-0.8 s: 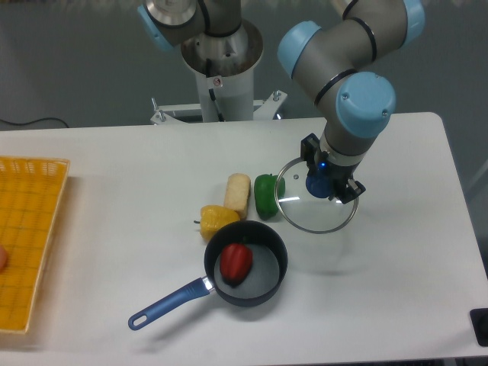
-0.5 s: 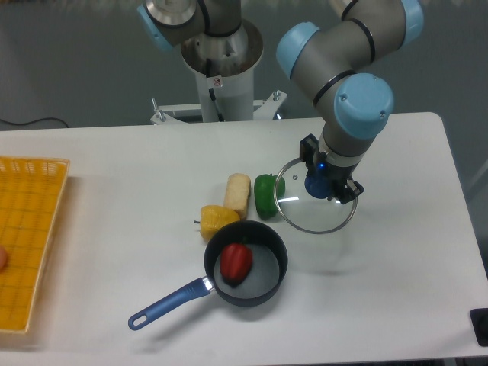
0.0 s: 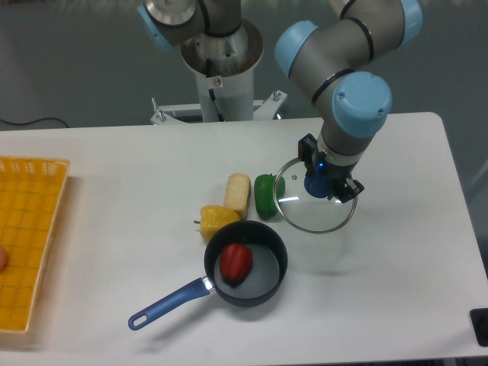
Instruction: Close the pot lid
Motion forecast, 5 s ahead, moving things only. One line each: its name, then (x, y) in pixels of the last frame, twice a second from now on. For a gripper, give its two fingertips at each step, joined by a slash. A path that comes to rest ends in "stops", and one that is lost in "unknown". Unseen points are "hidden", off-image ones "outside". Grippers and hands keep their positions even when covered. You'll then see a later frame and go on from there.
glass pot lid with blue knob: (315, 194) (310, 195) (294, 211) (278, 226) (267, 236) (257, 245) (250, 252) (246, 256) (245, 257) stops
gripper: (327, 193)/(313, 179) (322, 191)/(308, 178) (303, 206)/(287, 195) (288, 220)/(272, 209) (274, 232)/(258, 222) (267, 237)/(251, 227) (258, 244)/(241, 235) (254, 248)/(237, 240) (254, 250)/(237, 241) stops

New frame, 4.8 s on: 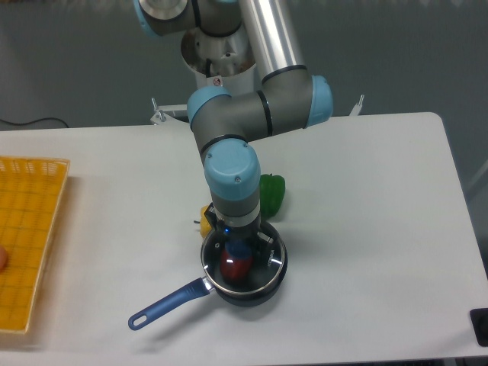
gripper: (251, 250)/(234, 241) (251, 252)/(234, 242) (252, 254)/(235, 244) (253, 255)/(236, 246) (254, 256)/(237, 246) (255, 256)/(237, 246) (269, 259)/(233, 238) (273, 253)/(235, 232) (290, 230)/(258, 201) (311, 197)/(284, 164) (340, 156)/(316, 122)

